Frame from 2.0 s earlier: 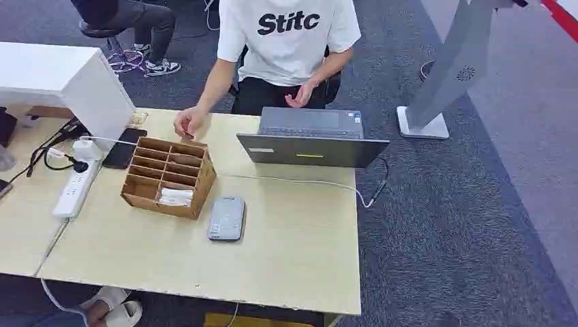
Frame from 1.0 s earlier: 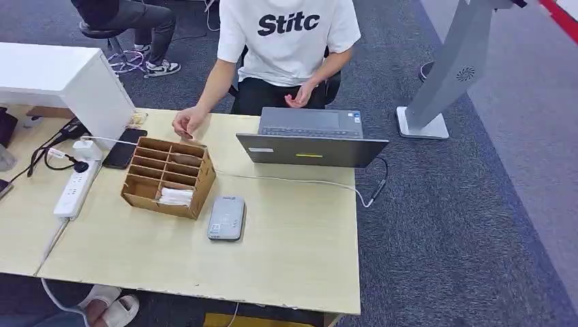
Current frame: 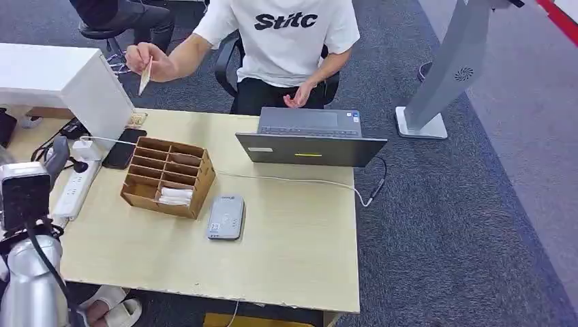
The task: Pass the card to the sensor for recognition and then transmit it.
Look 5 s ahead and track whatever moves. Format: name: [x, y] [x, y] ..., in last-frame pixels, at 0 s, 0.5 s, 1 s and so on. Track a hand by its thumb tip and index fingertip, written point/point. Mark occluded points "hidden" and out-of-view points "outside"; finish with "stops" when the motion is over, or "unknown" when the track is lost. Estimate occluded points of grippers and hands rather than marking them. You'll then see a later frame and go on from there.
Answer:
tan printed card: [145, 76] [128, 89] [137, 94] [146, 99] [164, 115] [194, 147] [225, 180] [219, 207] [216, 207] [205, 206] [182, 153]
robot hand: [61, 139]/[3, 148] [76, 118]/[56, 47] [103, 114]/[87, 62] [131, 110]/[119, 77] [161, 120]/[152, 99] [194, 151]/[189, 133] [228, 182]/[227, 166] [219, 210]/[219, 195] [219, 212]/[217, 197] [210, 208]/[208, 192] [185, 156]/[180, 140]
human hand on the left: [151, 60]/[144, 61] [132, 82]/[125, 86] [149, 91]/[148, 97] [166, 99]/[171, 107] [177, 109]/[184, 118] [181, 122]/[181, 127] [184, 135]/[179, 136] stops
human hand on the right: [295, 102]/[284, 97] [296, 102]/[286, 97] [295, 100]/[285, 95] [294, 97]/[284, 93] [292, 96]/[285, 94] [289, 97]/[287, 100] [285, 98]/[290, 106] stops
background human hand: outside outside outside outside outside outside outside outside outside [152, 2]/[148, 5] [152, 27]/[148, 31]

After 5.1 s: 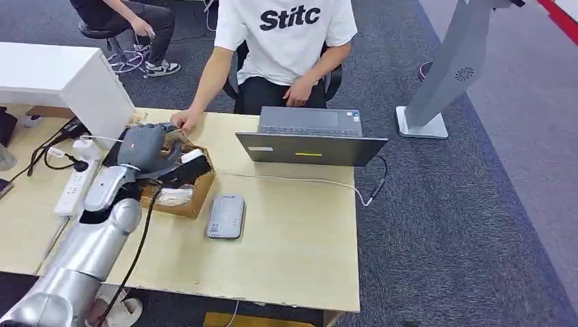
tan printed card: [177, 140] [134, 87] [162, 91] [183, 99] [192, 113] [201, 126] [205, 132] stops
robot hand: [179, 144]/[173, 127] [136, 91]/[129, 70] [147, 101]/[131, 51] [157, 115]/[139, 54] [167, 137]/[157, 89] [177, 159]/[174, 123] [177, 178]/[177, 148] [171, 194]/[170, 165] [165, 210]/[162, 182] [166, 219]/[168, 184] [169, 226]/[178, 183]
human hand on the left: [185, 132]/[178, 134] [134, 78]/[137, 96] [155, 87]/[154, 98] [170, 98]/[165, 105] [176, 114]/[169, 118] [182, 130]/[173, 131] [184, 137]/[175, 137] [184, 137]/[176, 138] [184, 137]/[178, 139] [183, 139]/[174, 143] [181, 140]/[170, 147]
background human hand: [153, 33]/[148, 37] [144, 40]/[140, 44] stops

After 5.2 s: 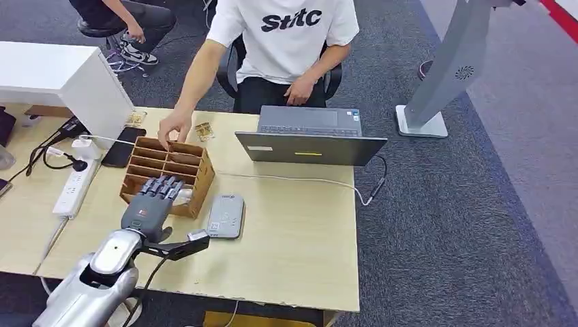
tan printed card: [168, 201] [168, 201] [168, 201] [158, 184] [115, 135] [117, 114] [160, 121] [195, 128] [188, 120] [172, 160] [168, 198]
robot hand: [171, 229]/[182, 182] [169, 220]/[177, 186] [167, 211]/[173, 190] [156, 190]/[159, 176] [112, 141]/[111, 129] [83, 120]/[71, 96] [76, 126]/[47, 82] [68, 148]/[19, 102] outside outside outside
human hand on the left: [181, 141]/[168, 149] [180, 141]/[168, 149] [180, 141]/[168, 148] [174, 136]/[164, 142] [125, 109]/[120, 122] [119, 99]/[117, 115] [161, 108]/[158, 122] [197, 116]/[193, 127] [192, 110]/[186, 118] [168, 150]/[165, 160] [163, 190]/[156, 204]

